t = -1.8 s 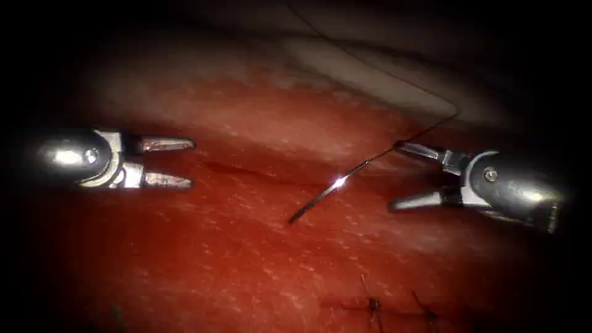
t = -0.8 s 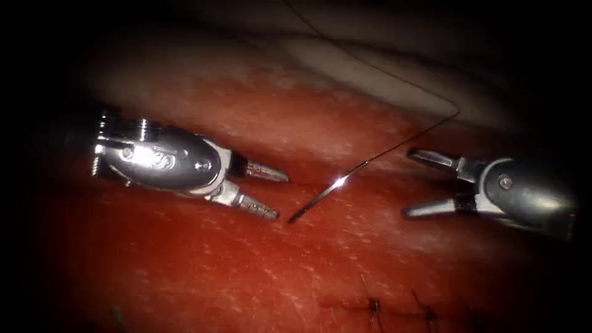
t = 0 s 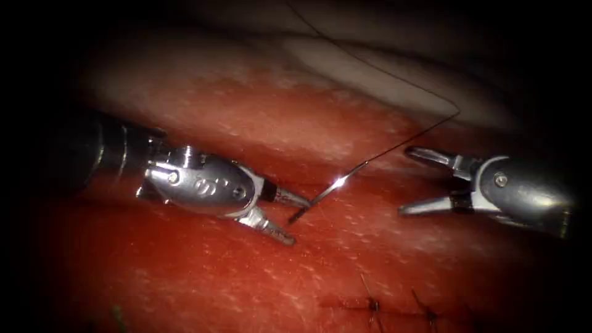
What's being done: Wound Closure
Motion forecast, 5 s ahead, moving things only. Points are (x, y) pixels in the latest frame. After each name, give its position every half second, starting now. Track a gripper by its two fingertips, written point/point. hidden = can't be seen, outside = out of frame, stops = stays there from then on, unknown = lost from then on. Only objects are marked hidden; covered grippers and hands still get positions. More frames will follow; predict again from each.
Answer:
curved suture needle: (327, 190) (304, 182) (280, 174) (261, 168) (261, 167) (261, 168) (262, 171) (272, 169) (295, 158) (318, 148) (306, 136)
black suture thread: (398, 81) (380, 69) (362, 56) (346, 47) (338, 49) (334, 50) (334, 51) (334, 49) (335, 44) (336, 39) (309, 35)
left gripper: (312, 205)/(295, 242) (286, 208)/(275, 237) (261, 211)/(254, 231) (240, 213)/(237, 227) (237, 216)/(235, 229) (238, 214)/(235, 232) (241, 210)/(237, 234) (240, 200)/(236, 226) (233, 180)/(230, 202) (226, 161)/(224, 177) (236, 175)/(235, 188)
right gripper: (405, 152)/(399, 211) (388, 145)/(372, 189) (370, 138)/(346, 167) (348, 133)/(317, 150) (308, 133)/(276, 148) (280, 134)/(256, 145) (260, 137)/(249, 142) (257, 130)/(253, 134) (276, 110)/(273, 117) (296, 89)/(293, 100) (281, 75)/(278, 87)

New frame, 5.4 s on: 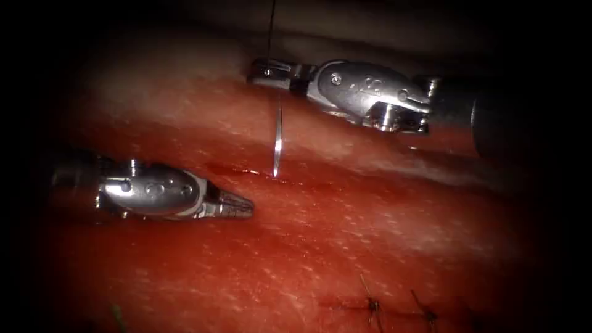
curved suture needle: (278, 126) (250, 107) (238, 112) (232, 115) (228, 120) (225, 128) (224, 145) (223, 163) (221, 175) (218, 180) (219, 180)
black suture thread: (271, 33) (231, 32) (213, 38) (211, 40) (202, 44) (192, 51) (207, 60) (221, 69) (225, 73) (216, 72) (216, 72)
left gripper: (253, 204)/(252, 215) (247, 211)/(245, 218) (240, 211)/(239, 219) (238, 211)/(237, 218) (236, 210)/(234, 218) (233, 209)/(231, 216) (231, 209)/(230, 216) (229, 209)/(228, 216) (228, 208)/(227, 216) stops
right gripper: (251, 66)/(247, 79) (221, 58)/(217, 72) (208, 67)/(205, 82) (204, 72)/(201, 87) (199, 76)/(196, 92) (195, 84)/(192, 100) (196, 103)/(193, 118) (198, 122)/(194, 137) (196, 135)/(192, 150) (192, 138)/(187, 155) (193, 136)/(188, 154)

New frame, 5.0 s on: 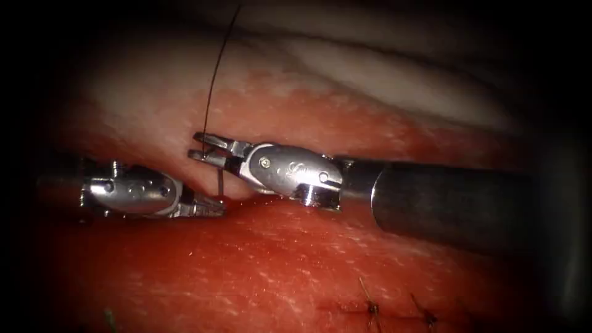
curved suture needle: (219, 180) (215, 192) (218, 192) (222, 179) (225, 165) (229, 156) (228, 152) (227, 151) (222, 145) (223, 148) (222, 162)
black suture thread: (216, 72) (207, 76) (211, 78) (214, 73) (217, 66) (222, 60) (226, 55) (229, 52) (228, 42) (236, 37) (243, 36)
right gripper: (193, 136)/(188, 154) (193, 160)/(188, 176) (198, 166)/(195, 181) (203, 146)/(200, 161) (205, 126)/(201, 143) (206, 116)/(203, 133) (205, 114)/(203, 129) (204, 114)/(202, 128) (201, 102)/(198, 115) (202, 109)/(199, 117) (197, 135)/(195, 140)

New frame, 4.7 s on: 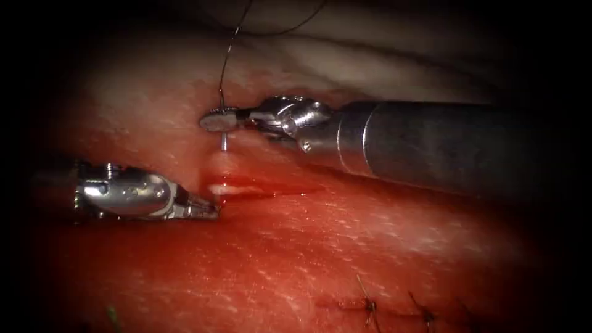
curved suture needle: (224, 152) (220, 168) (227, 169) (227, 168) (228, 167) (226, 173) (221, 201) (222, 216) (229, 192) (236, 169) (241, 155)
black suture thread: (242, 35) (243, 36) (241, 36) (243, 35) (244, 34) (273, 46) (296, 73) (273, 69) (268, 77) (263, 86) (260, 91)
left gripper: (219, 209)/(217, 217) (216, 207)/(215, 217) (206, 202)/(204, 210) (225, 196)/(220, 217) (243, 191)/(236, 223) (240, 203)/(239, 218) (227, 219)/(225, 234) (221, 234)/(218, 251) (229, 219)/(227, 237) (237, 204)/(235, 223) (243, 196)/(241, 216)
right gripper: (202, 117)/(200, 123) (193, 147)/(191, 152) (222, 127)/(209, 158) (237, 121)/(224, 152) (251, 116)/(238, 146) (255, 114)/(242, 143) (255, 113)/(242, 143) (253, 117)/(240, 146) (252, 122)/(238, 147) (251, 127)/(235, 147) (244, 132)/(231, 146)

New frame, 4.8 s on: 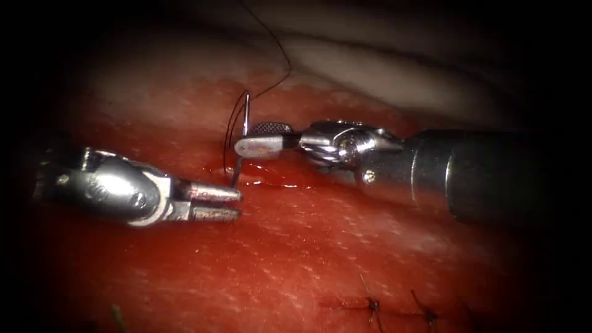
curved suture needle: (240, 155) (243, 155) (245, 155) (247, 158) (259, 156) (264, 166) (265, 164) (266, 161) (255, 148) (243, 145) (233, 151)
black suture thread: (260, 91) (261, 91) (262, 91) (259, 92) (262, 91) (262, 92) (262, 91) (262, 91) (262, 96) (263, 103) (267, 105)
left gripper: (242, 195)/(240, 215) (245, 198)/(243, 217) (247, 201)/(245, 219) (250, 198)/(248, 224) (240, 180)/(240, 227) (209, 184)/(207, 194) (227, 179)/(224, 188) (244, 175)/(241, 181) (234, 185)/(229, 191) (222, 193)/(218, 200) (214, 205)/(210, 211)
right gripper: (250, 130)/(234, 147) (236, 135)/(227, 145) (223, 140)/(220, 143) (224, 140)/(221, 144) (238, 134)/(235, 138) (241, 126)/(239, 136) (244, 118)/(241, 129) (246, 110)/(243, 122) (237, 94)/(233, 108) (224, 92)/(220, 106) (214, 100)/(209, 114)

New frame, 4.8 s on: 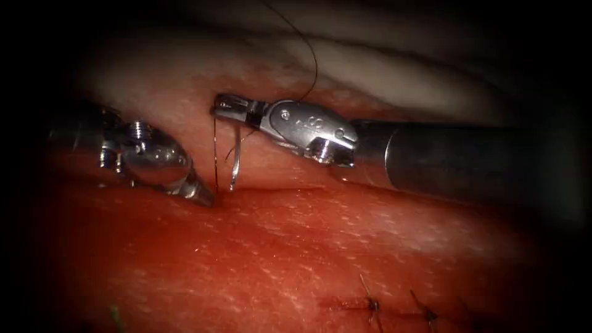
curved suture needle: (236, 150) (229, 153) (223, 155) (226, 153) (227, 154) (228, 156) (228, 158) (223, 160) (220, 167) (213, 183) (219, 183)
black suture thread: (264, 105) (272, 105) (280, 106) (283, 106) (283, 106) (282, 103) (280, 103) (277, 103) (277, 106) (265, 104) (278, 92)
left gripper: (215, 199)/(211, 205) (213, 214)/(209, 220) (211, 228)/(206, 235) (212, 232)/(207, 238) (207, 232)/(203, 238) (206, 233)/(201, 240) (208, 235)/(204, 242) (208, 237)/(204, 243) (208, 241)/(204, 247) (205, 236)/(201, 242) (203, 216)/(197, 230)
right gripper: (216, 98)/(212, 112) (210, 103)/(205, 117) (204, 108)/(199, 123) (208, 105)/(203, 118) (208, 106)/(203, 119) (209, 108)/(206, 120) (209, 111)/(205, 121) (202, 119)/(198, 128) (198, 135)/(195, 141) (184, 144)/(182, 148) (203, 133)/(197, 152)

